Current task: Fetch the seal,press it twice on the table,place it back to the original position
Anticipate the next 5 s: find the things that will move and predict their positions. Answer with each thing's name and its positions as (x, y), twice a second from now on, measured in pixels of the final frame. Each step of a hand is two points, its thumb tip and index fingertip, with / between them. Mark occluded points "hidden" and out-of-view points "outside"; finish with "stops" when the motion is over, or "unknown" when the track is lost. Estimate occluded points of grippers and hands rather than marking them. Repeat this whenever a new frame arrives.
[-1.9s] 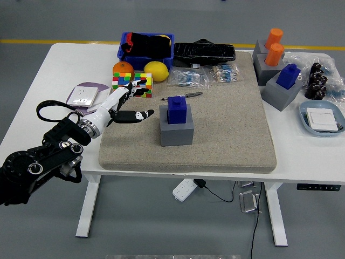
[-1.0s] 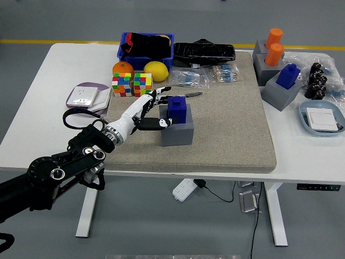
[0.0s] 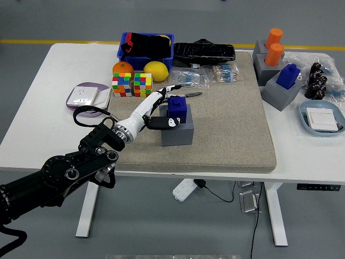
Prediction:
blue square seal: (177, 110) (177, 110) (178, 109) (172, 99) (154, 88) (132, 101) (122, 115) (122, 117) (127, 106) (155, 93) (175, 101)
black and white robot hand: (180, 120)/(181, 86) (180, 117)/(181, 86) (181, 114)/(182, 85) (176, 102)/(174, 73) (157, 91)/(154, 63) (137, 102)/(129, 77) (129, 117)/(120, 94) (128, 119)/(119, 96) (132, 109)/(123, 84) (159, 96)/(155, 69) (179, 106)/(180, 77)

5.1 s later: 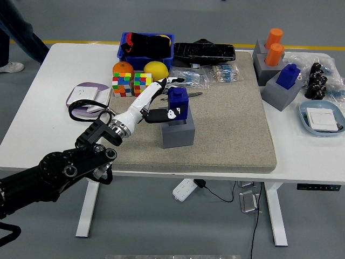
blue square seal: (178, 104) (178, 110) stops
black and white robot hand: (182, 109)/(184, 80) (183, 115)/(184, 86) (181, 115)/(183, 87) (180, 117)/(182, 89) (181, 118)/(182, 91) (183, 123)/(177, 85) (181, 114)/(167, 76) (148, 80)/(125, 52) (95, 67)/(69, 37) (79, 68)/(53, 39) (76, 67)/(50, 39)

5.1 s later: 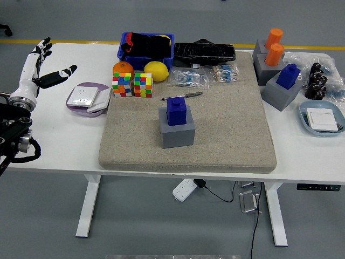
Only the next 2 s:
black and white robot hand: (76, 66)/(50, 38) (78, 65)/(52, 37) (79, 65)/(53, 37) (80, 63)/(55, 36) (81, 61)/(56, 34)

